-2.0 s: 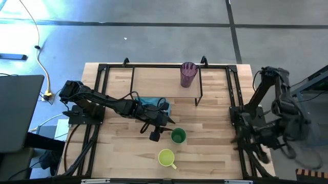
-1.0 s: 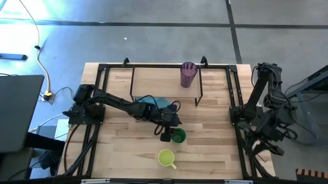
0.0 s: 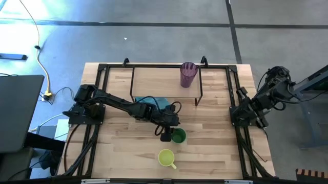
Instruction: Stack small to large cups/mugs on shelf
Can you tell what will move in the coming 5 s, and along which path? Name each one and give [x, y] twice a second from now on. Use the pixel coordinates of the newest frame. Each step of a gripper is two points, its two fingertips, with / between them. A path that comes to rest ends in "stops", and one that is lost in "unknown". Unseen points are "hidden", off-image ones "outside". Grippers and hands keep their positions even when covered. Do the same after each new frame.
green plastic cup: [178, 136] [178, 136] [177, 136] [176, 136] [175, 135] [176, 133] [175, 130] [171, 122] [169, 108] [170, 92] [166, 82]
robot's left gripper: [180, 124]/[179, 130] [179, 125]/[179, 131] [179, 125]/[178, 131] [178, 127]/[178, 130] [179, 128]/[179, 129] [177, 128]/[177, 128] [177, 122]/[177, 122] [172, 115]/[172, 115] [170, 100]/[170, 100] [169, 82]/[169, 82] [165, 70]/[165, 70]
robot's right gripper: [235, 119]/[232, 116] [230, 122]/[228, 119] [229, 123]/[227, 120] [229, 123]/[227, 119] [228, 122]/[226, 118] [227, 123]/[225, 119] [225, 127]/[223, 123] [223, 131]/[221, 128] [223, 132]/[221, 129] [217, 126]/[215, 123] [214, 122]/[213, 119]

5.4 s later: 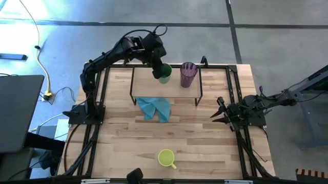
robot's left gripper: [163, 65]/[163, 65] [163, 67]/[163, 67] [164, 67]/[164, 67] [163, 68]/[163, 68] [162, 68]/[162, 68] [162, 68]/[162, 68] [162, 68]/[162, 69] [161, 68]/[162, 70] [160, 68]/[162, 70] stops

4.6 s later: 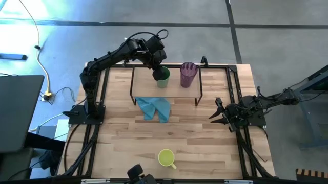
robot's left gripper: [160, 67]/[163, 72] [160, 67]/[163, 72] [160, 66]/[162, 72] [158, 60]/[161, 66] [156, 57]/[158, 63] [148, 56]/[150, 63] [144, 62]/[143, 69] [145, 71]/[142, 80] [145, 81]/[142, 91] [139, 96]/[137, 107] [139, 111]/[138, 122]
robot's right gripper: [210, 122]/[209, 119] [210, 122]/[209, 119] [210, 122]/[209, 119] [210, 122]/[209, 119] [210, 122]/[209, 119] [209, 119]/[207, 116] [207, 116]/[207, 113] stops

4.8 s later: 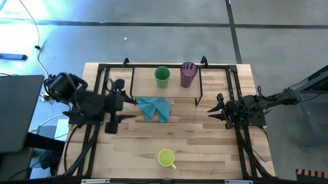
robot's left gripper: [138, 105]/[137, 116] [139, 122]/[138, 133] [137, 125]/[138, 134] [141, 130]/[142, 139] [153, 135]/[154, 143] [160, 138]/[160, 146] [160, 141]/[161, 148] [162, 144]/[163, 151] [163, 147]/[163, 154] [166, 150]/[166, 158] [165, 147]/[166, 154]
robot's right gripper: [208, 116]/[207, 113] [208, 117]/[207, 114] [202, 124]/[200, 121] [195, 128]/[194, 125] stops

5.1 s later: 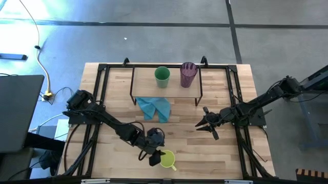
yellow-green mug: [167, 159] [167, 159] [166, 159] [163, 158] [162, 156] [161, 155] [159, 153] [156, 150] [154, 148] [151, 144] [149, 135]
robot's left gripper: [165, 147]/[165, 154] [164, 147]/[165, 154] [163, 146]/[164, 154] [163, 147]/[163, 151] [163, 147]/[163, 148] [162, 147]/[162, 147] [159, 143]/[159, 143] [157, 141]/[157, 141] [155, 140]/[155, 140] [152, 134]/[152, 134] [150, 126]/[150, 126]

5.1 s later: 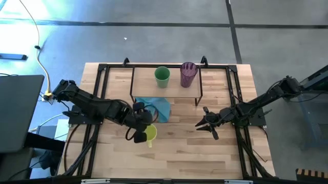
yellow-green mug: [149, 133] [149, 125] [147, 115] [144, 105] [142, 96] [141, 87] [142, 81] [144, 78] stops
robot's left gripper: [150, 125]/[150, 125] [150, 116]/[150, 116] [146, 105]/[146, 105] [145, 95]/[145, 95] [143, 86]/[143, 86] [143, 78]/[143, 78] [142, 71]/[142, 71] [145, 69]/[145, 69] [144, 67]/[144, 67] [146, 69]/[146, 69] [146, 69]/[146, 69]

